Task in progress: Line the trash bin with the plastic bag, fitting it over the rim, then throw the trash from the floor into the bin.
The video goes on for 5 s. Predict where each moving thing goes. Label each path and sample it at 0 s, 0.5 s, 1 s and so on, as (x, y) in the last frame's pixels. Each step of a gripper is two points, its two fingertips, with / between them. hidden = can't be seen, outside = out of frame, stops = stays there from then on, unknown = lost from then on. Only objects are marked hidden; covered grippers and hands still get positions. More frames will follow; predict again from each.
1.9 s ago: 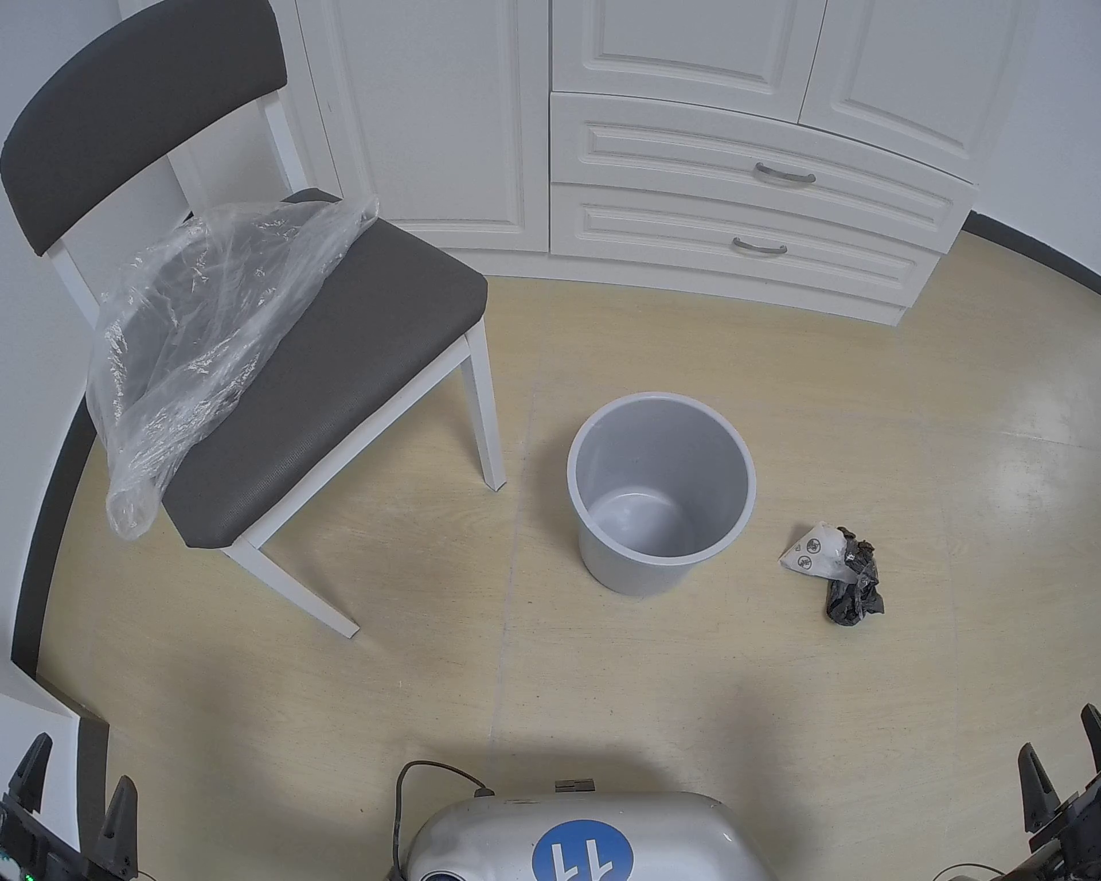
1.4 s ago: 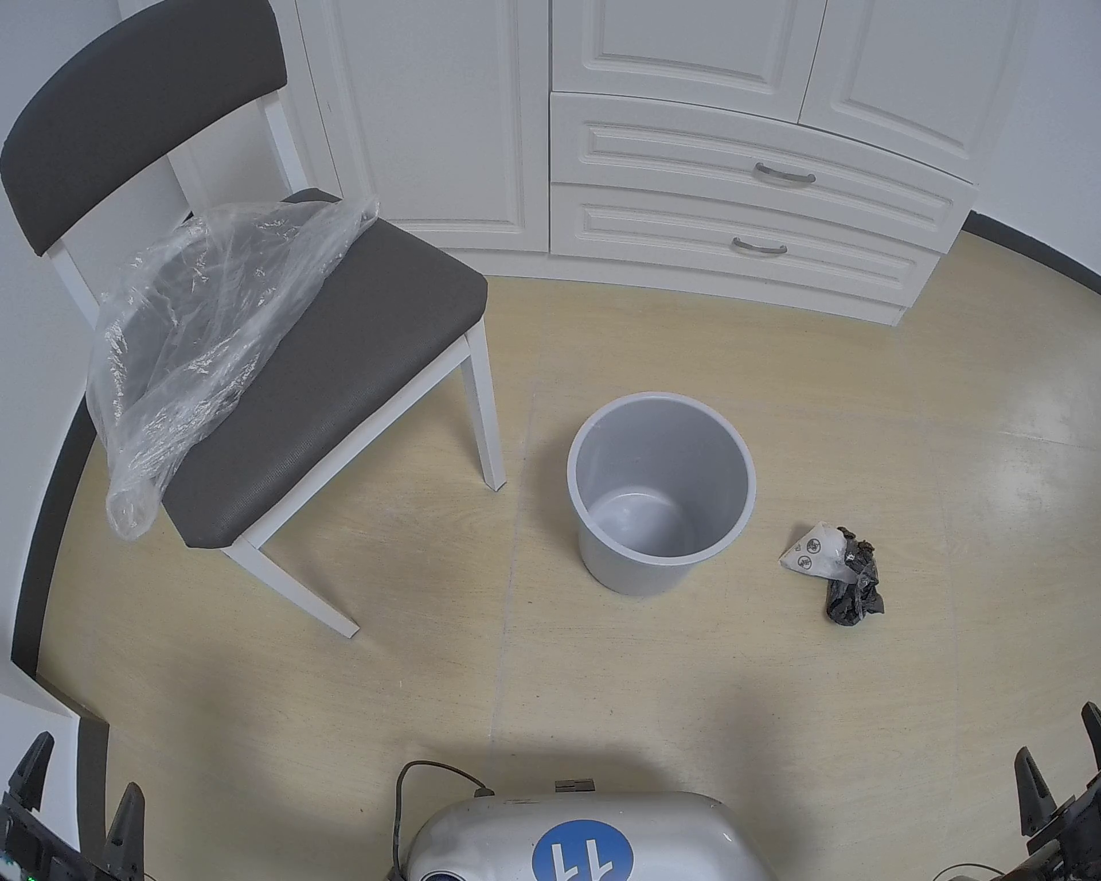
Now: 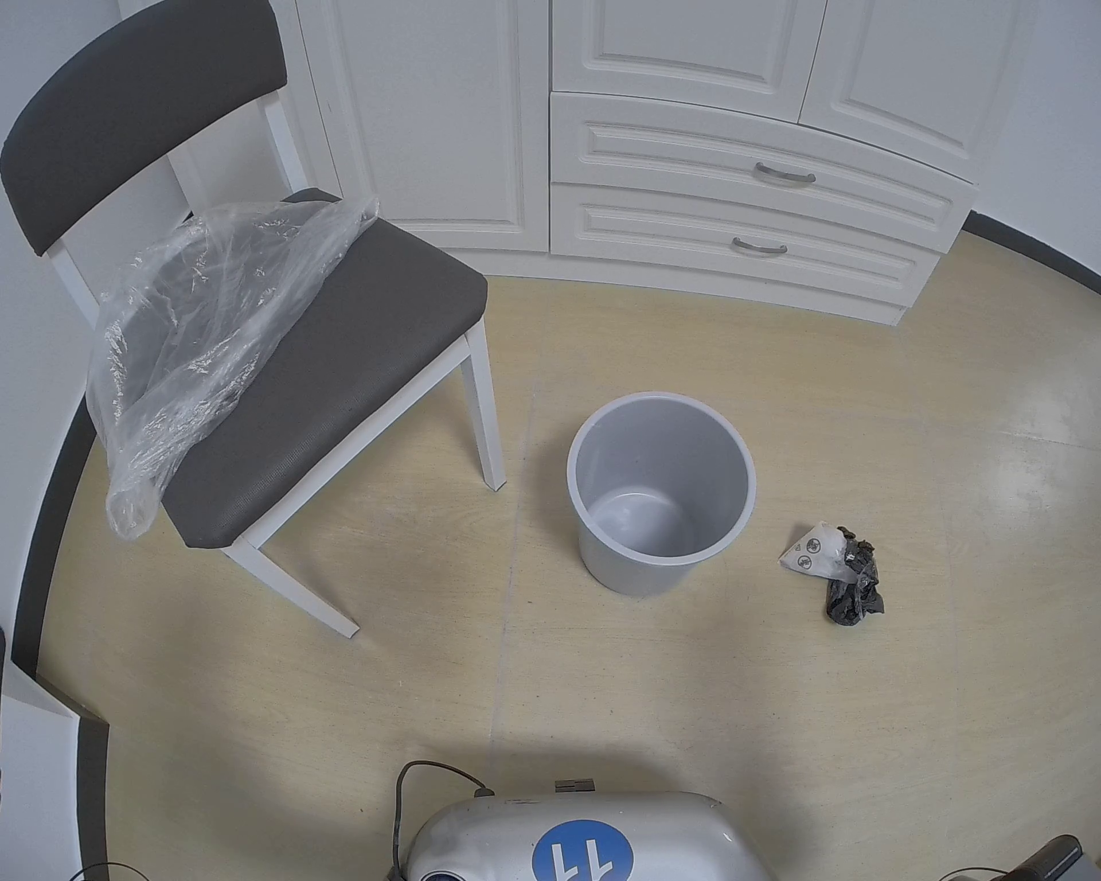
robot's left gripper: outside outside/(53, 557) outside/(56, 544) (8, 547)/(82, 541) (29, 528)/(101, 519) (53, 542)/(123, 531) (60, 526)/(129, 510) (75, 529)/(144, 513) (64, 528)/(129, 509) (72, 523)/(138, 505) (58, 500)/(122, 477)
robot's right gripper: outside (1098, 384)/outside (1013, 370)/(1073, 401) (966, 396)/(1033, 422) (950, 412)/(1019, 434) (944, 419)/(1014, 439) (943, 422)/(1013, 442) stops

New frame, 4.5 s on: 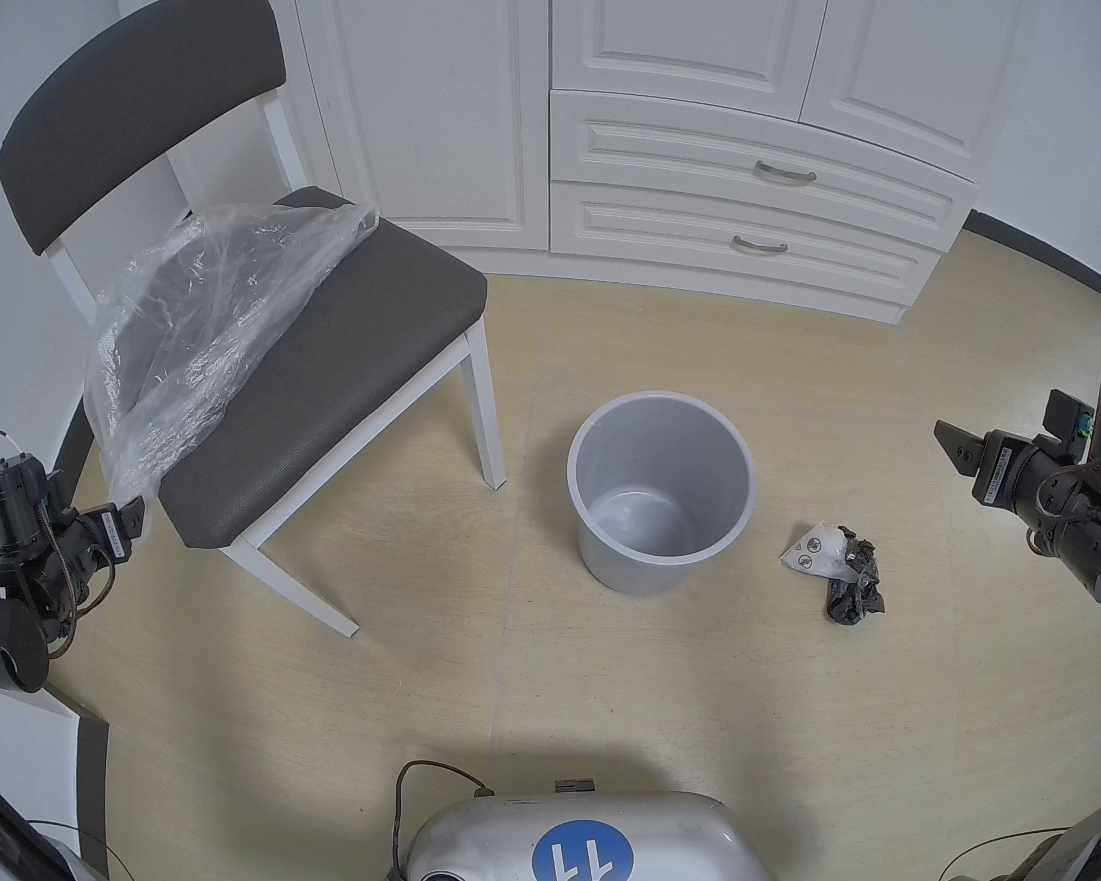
clear plastic bag: (208, 334) (212, 317) (211, 317) (207, 317) (209, 312) (213, 310) (219, 315) (238, 315) (276, 302) (312, 322) (341, 359)
robot's left gripper: (72, 523)/(138, 505) (58, 500)/(122, 477) (79, 499)/(105, 490) (87, 484)/(90, 483) (91, 471)/(94, 470) (102, 447)/(106, 446) (101, 433)/(106, 432) (131, 422)/(136, 422) (187, 341)/(192, 341) (238, 346)/(243, 345) (258, 404)/(262, 405)
robot's right gripper: (942, 427)/(1013, 445) (941, 428)/(1012, 446) (940, 429)/(1011, 446) (942, 417)/(1012, 436) (887, 365)/(967, 386) (878, 397)/(965, 397) (884, 397)/(972, 395) (875, 421)/(965, 413) (865, 436)/(958, 424) (817, 449)/(918, 433) (752, 467)/(857, 457)

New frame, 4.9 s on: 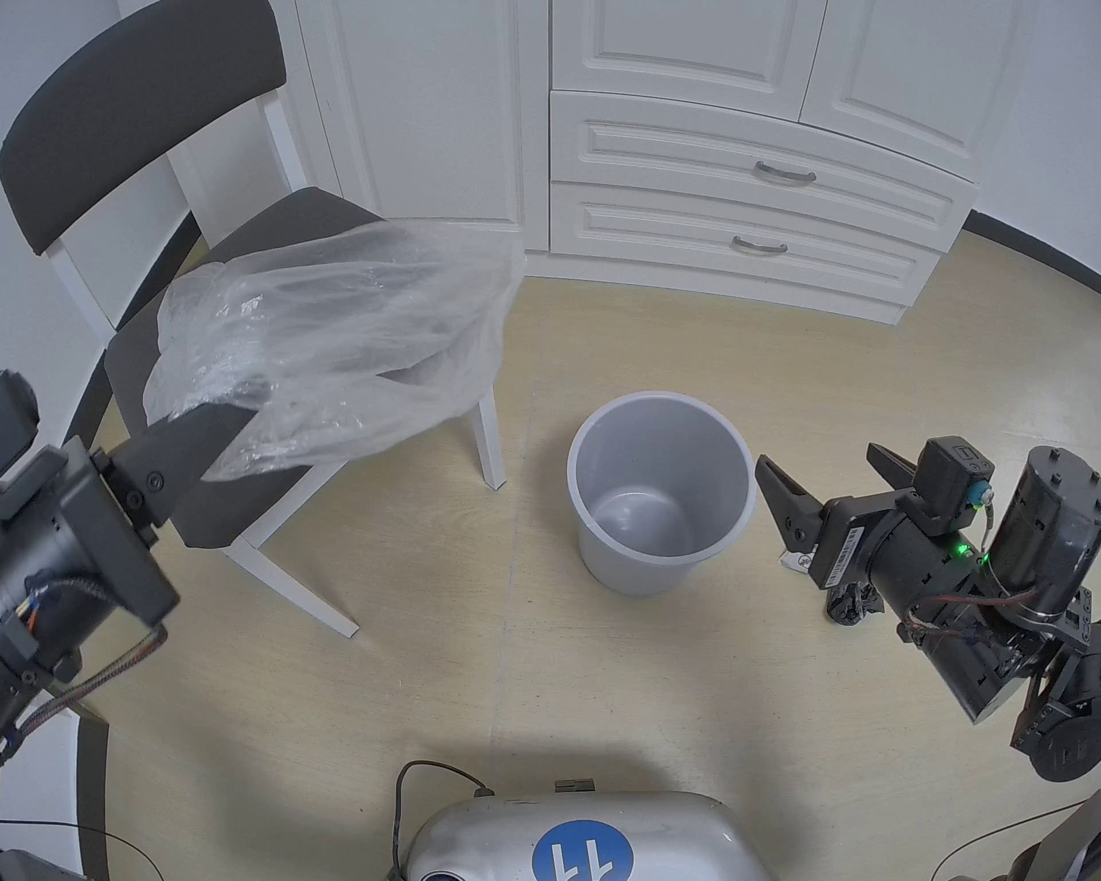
clear plastic bag: (341, 344) (349, 440) (362, 592) (341, 637) (322, 615) (307, 603) (297, 604) (289, 622) (278, 638) (267, 654) (272, 642)
robot's left gripper: (260, 389)/(265, 389) (154, 498)/(152, 506) (144, 612)/(142, 626) (116, 606)/(113, 621) (62, 610)/(57, 626) (43, 637)/(39, 655) (36, 641)/(32, 659) (36, 641)/(32, 659) (27, 629)/(23, 647) outside outside
robot's right gripper: (765, 461)/(870, 450) (720, 482)/(826, 468) (746, 622)/(842, 564) (723, 712)/(813, 630) (661, 721)/(756, 654) (635, 650)/(737, 603) (681, 612)/(782, 566) (641, 646)/(741, 601) (606, 721)/(702, 669) (614, 718)/(708, 667) (607, 706)/(703, 655)

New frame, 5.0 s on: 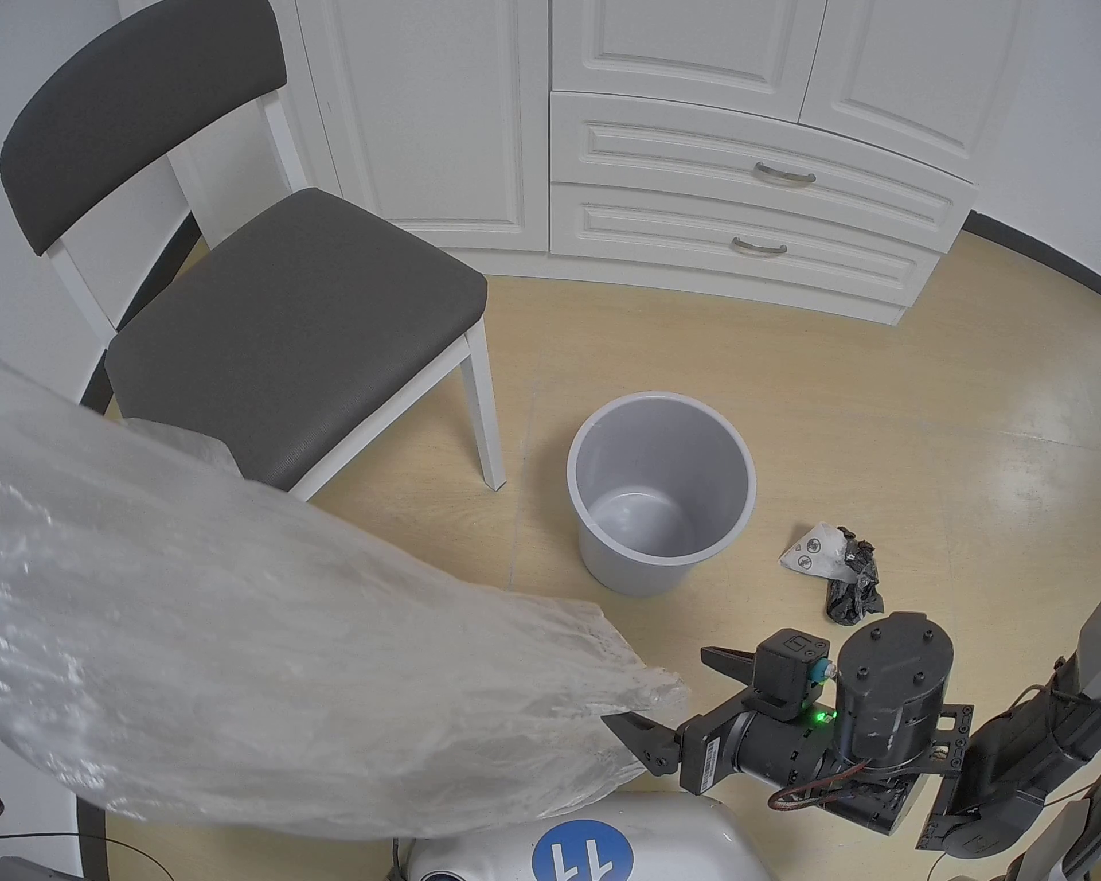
clear plastic bag: (272, 642) (267, 637) (275, 637) (332, 607) (451, 615) (575, 630) (590, 618) (598, 628) (593, 616) (582, 596) (578, 628)
robot's left gripper: outside outside outside (4, 601)/outside (185, 664)/(184, 678) (292, 700)/(295, 710) (297, 653)/(302, 660) (314, 669)/(319, 674) (274, 678)/(279, 684) (235, 649)/(240, 654) (247, 660)/(252, 665)
robot's right gripper: (607, 706)/(703, 655) (589, 697)/(685, 650) (601, 678)/(661, 650) (675, 603)/(680, 601) (807, 500)/(812, 499) (898, 454)/(903, 453) (907, 498)/(912, 495) (901, 530)/(906, 526) (943, 516)/(948, 513) (965, 539)/(970, 535) (949, 597)/(954, 592)

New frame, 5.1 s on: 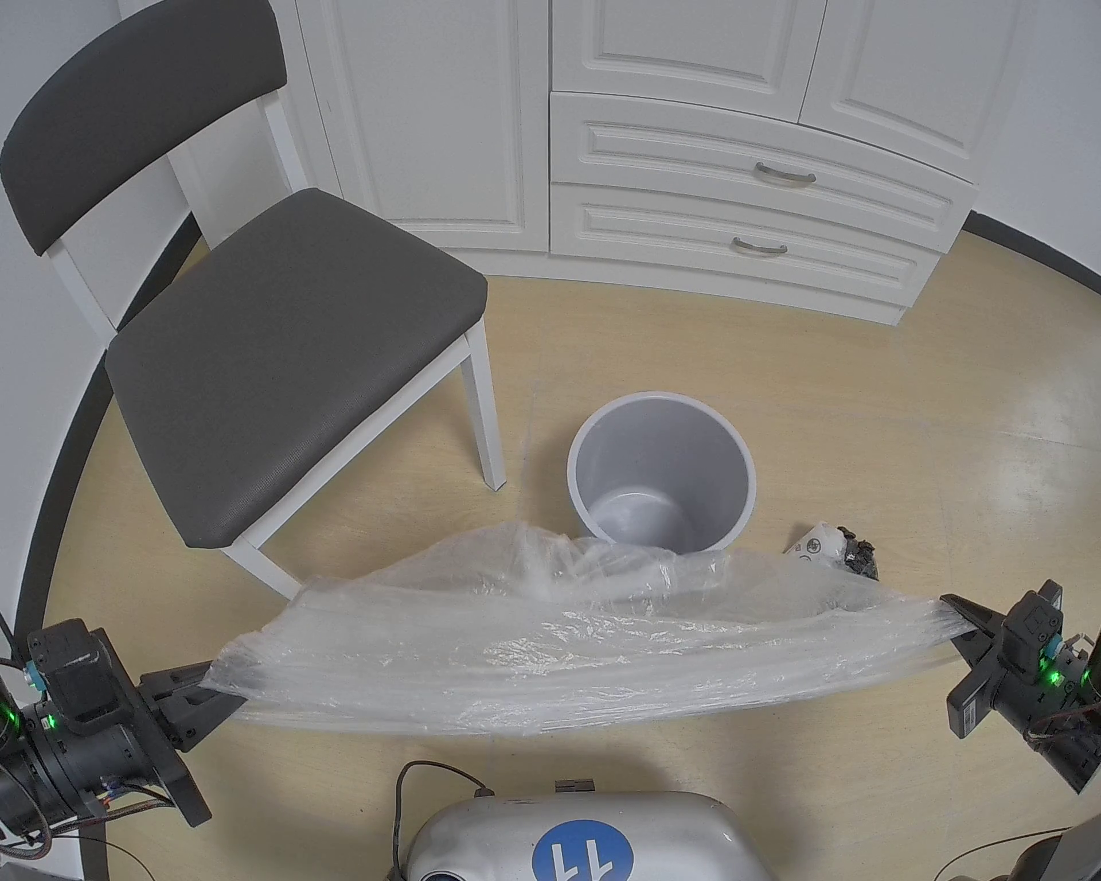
clear plastic bag: (578, 637) (585, 673) (578, 694) (576, 692) (584, 672) (581, 655) (585, 632) (594, 613) (609, 580) (640, 478) (623, 508)
robot's left gripper: (250, 662)/(254, 667) (270, 680)/(276, 685) (277, 684)/(283, 689) (292, 682)/(297, 687) (305, 661)/(310, 666) (266, 635)/(271, 639) (253, 623)/(258, 627) (259, 602)/(264, 606) (393, 477)/(399, 480) (582, 406)/(589, 409) (596, 445)/(603, 446)
robot's right gripper: (947, 603)/(952, 598) (931, 645)/(935, 641) (928, 653)/(932, 648) (868, 701)/(872, 696) (872, 681)/(876, 676) (929, 636)/(933, 631) (950, 625)/(954, 621) (951, 615)/(955, 610) (897, 547)/(901, 541) (768, 525)/(773, 521) (748, 530)/(753, 526)

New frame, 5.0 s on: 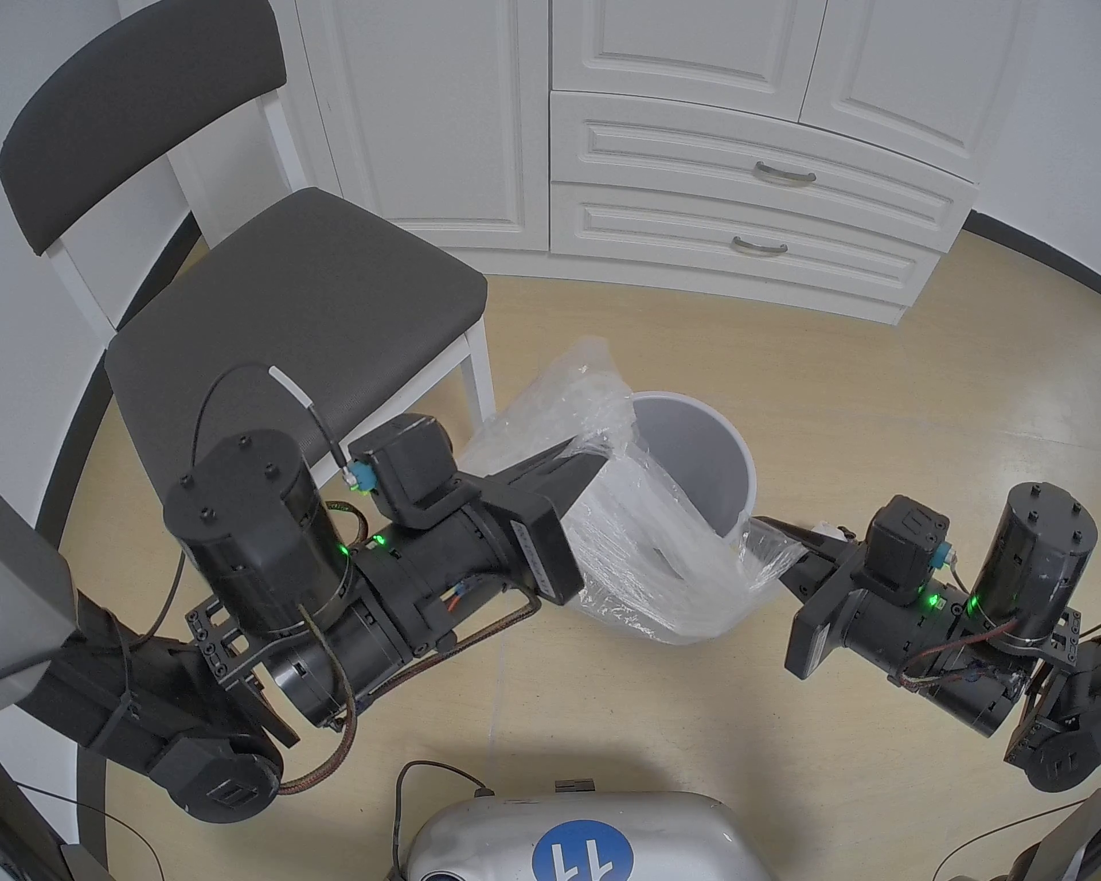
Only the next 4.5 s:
clear plastic bag: (623, 508) (625, 476) (628, 444) (633, 421) (650, 435) (673, 460) (693, 495) (692, 513) (686, 522) (683, 525)
robot's left gripper: (596, 445)/(603, 446) (566, 360)/(570, 360) (543, 360)/(548, 360) (541, 285)/(547, 284) (573, 324)/(579, 324) (605, 381)/(610, 381) (639, 435)/(643, 435) (640, 469)/(645, 469) (598, 473)/(603, 473) (525, 507)/(529, 509)
robot's right gripper: (748, 530)/(753, 526) (761, 463)/(766, 461) (762, 422)/(767, 421) (793, 405)/(798, 404) (809, 406)/(813, 405) (815, 434)/(819, 433) (829, 448)/(833, 447) (821, 465)/(824, 465) (806, 479)/(810, 478) (870, 498)/(874, 496)

